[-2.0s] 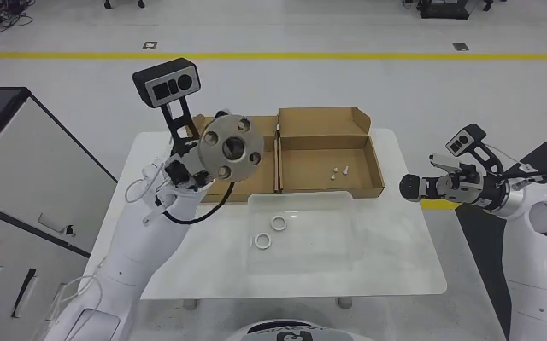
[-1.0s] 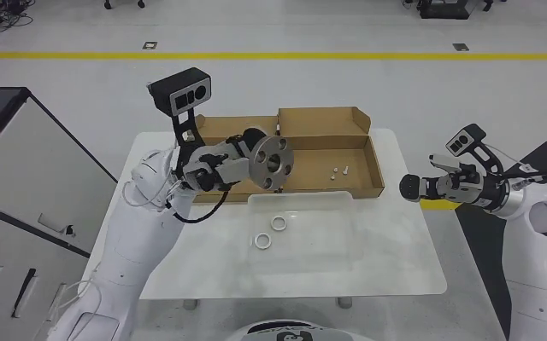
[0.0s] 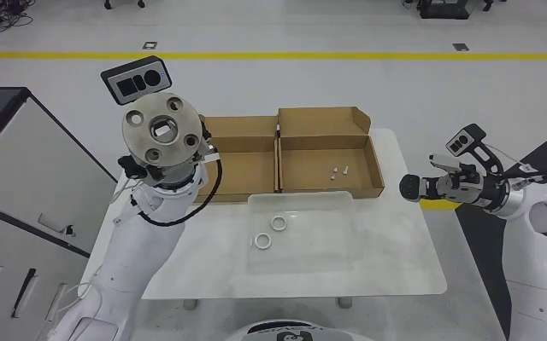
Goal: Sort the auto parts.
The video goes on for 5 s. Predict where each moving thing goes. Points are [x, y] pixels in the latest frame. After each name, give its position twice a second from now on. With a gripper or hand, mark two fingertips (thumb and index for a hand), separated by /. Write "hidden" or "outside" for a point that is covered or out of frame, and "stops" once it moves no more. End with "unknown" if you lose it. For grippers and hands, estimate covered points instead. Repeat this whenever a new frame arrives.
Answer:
metal flange with bolt holes: [162, 130] [162, 130] [240, 129] [291, 139] [287, 154] [280, 163] [268, 153] [258, 152] [254, 160] [250, 167] [249, 171]
robot's left gripper: [174, 122]/[161, 128] [174, 122]/[161, 128] [244, 124]/[236, 127] [290, 136]/[289, 138] [287, 170]/[288, 172] [277, 159]/[279, 161] [267, 150]/[268, 152] [251, 145]/[253, 147] [247, 153]/[249, 155] [246, 163]/[249, 165] [240, 159]/[256, 174]

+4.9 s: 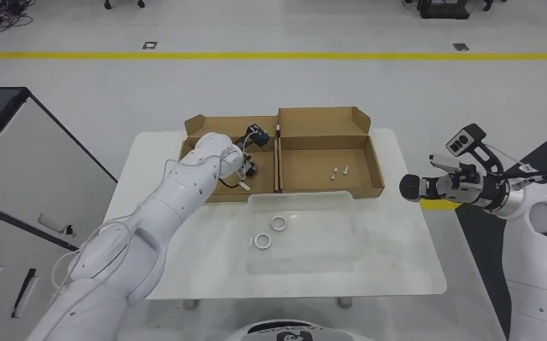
silver metal ring: [279, 223] [279, 223] [279, 223] [279, 223] [279, 223] hidden hidden [279, 223] [279, 224] [283, 228] [286, 237]
robot's left gripper: [244, 162]/[253, 170] [231, 140]/[261, 165] [239, 133]/[264, 170] [256, 164]/[273, 211] [269, 173]/[282, 224] [286, 193]/[286, 245] [285, 216]/[284, 241] [282, 207]/[281, 228] [281, 206]/[279, 225] [284, 213]/[282, 233] [288, 223]/[285, 244]

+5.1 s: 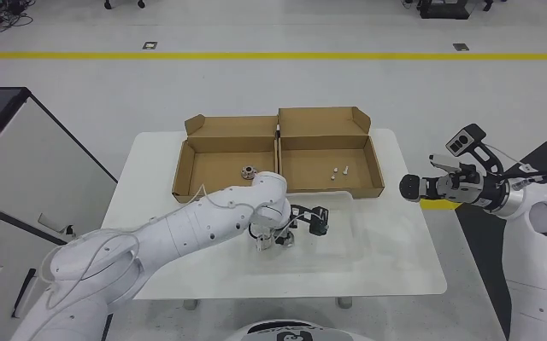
silver metal ring: [286, 239] [286, 240] [286, 240] [292, 234] [299, 210] [305, 193] [305, 169] [297, 135] [272, 122] [262, 120] [203, 107]
robot's left gripper: [288, 223]/[285, 244] [286, 223]/[284, 241] [288, 229]/[285, 242] [293, 227]/[293, 227] [300, 202]/[300, 202] [303, 199]/[303, 200] [301, 168]/[302, 168] [301, 129]/[301, 129] [281, 107]/[280, 108] [281, 110]/[281, 110] [230, 94]/[229, 95]

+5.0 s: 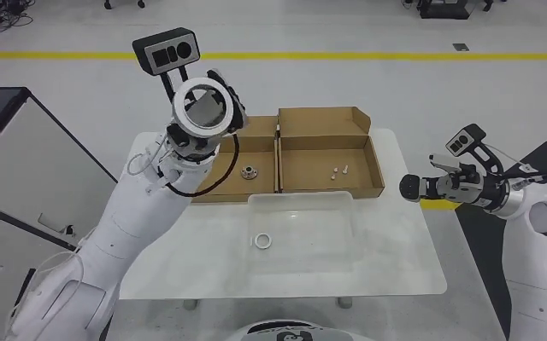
silver metal ring: [203, 107] [203, 97] [174, 89] [200, 98] [227, 105] [231, 101] [234, 98] [288, 122] [281, 148] [263, 147] [243, 151]
robot's left gripper: [230, 94]/[229, 95] [229, 86]/[228, 87] [245, 99]/[244, 99] [200, 75]/[199, 75] [253, 101]/[252, 102] [206, 78]/[205, 79] [232, 80]/[231, 80] [296, 118]/[295, 118] [278, 145]/[278, 145] [260, 143]/[260, 144] [236, 146]/[236, 146]

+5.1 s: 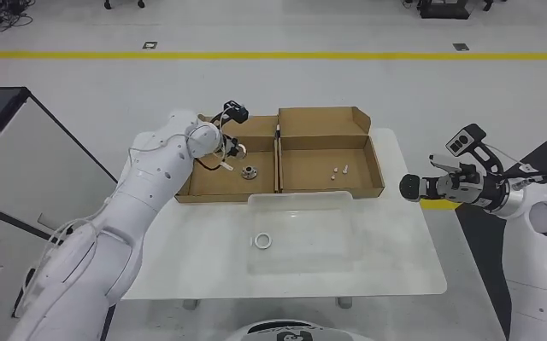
silver metal ring: [239, 152] [230, 162] [228, 170] [229, 173] [229, 173] hidden [229, 173] hidden hidden [229, 173] [229, 173]
robot's left gripper: [234, 148]/[234, 149] [225, 160]/[226, 160] [224, 167]/[224, 167] [208, 147]/[238, 166] [226, 121]/[253, 152] [261, 172]/[279, 221] [262, 180]/[279, 231] [277, 193]/[281, 248] [280, 201]/[276, 240] [278, 215]/[275, 241] [272, 215]/[269, 241]

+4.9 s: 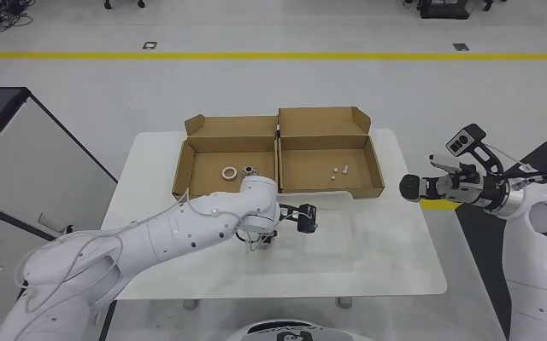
silver metal ring: [262, 241] [262, 241] [262, 241] [262, 241] [262, 241] [262, 241] [262, 241] [262, 241] [271, 245] [279, 250] [279, 250]
robot's left gripper: [273, 215]/[270, 242] [270, 215]/[267, 238] [271, 216]/[268, 239] [277, 207]/[271, 256] [276, 207]/[270, 256] [271, 204]/[266, 250] [269, 211]/[266, 242] [267, 213]/[264, 242] [275, 222]/[272, 248] [283, 229]/[280, 253] [280, 230]/[278, 251]

